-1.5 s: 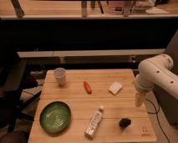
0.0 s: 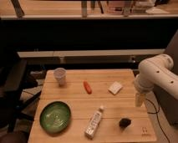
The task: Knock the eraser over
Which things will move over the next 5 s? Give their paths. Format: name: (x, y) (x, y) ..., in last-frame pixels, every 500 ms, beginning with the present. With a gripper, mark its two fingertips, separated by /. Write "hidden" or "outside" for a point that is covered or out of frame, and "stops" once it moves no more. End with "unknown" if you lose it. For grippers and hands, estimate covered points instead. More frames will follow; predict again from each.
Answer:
robot's right gripper: (137, 103)/(132, 83) (137, 104)/(132, 84) (135, 108)/(130, 88) (136, 110)/(130, 90) (134, 107)/(131, 95) (134, 104)/(134, 103) (135, 109)/(135, 108) (136, 114)/(136, 113) (135, 116)/(135, 115) (134, 117)/(134, 116) (132, 117)/(131, 116)

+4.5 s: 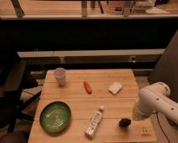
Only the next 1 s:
black eraser: (125, 123) (125, 123) (123, 130)
robot's right gripper: (134, 117)/(134, 116) (132, 117)/(131, 116) (130, 117)/(129, 115)

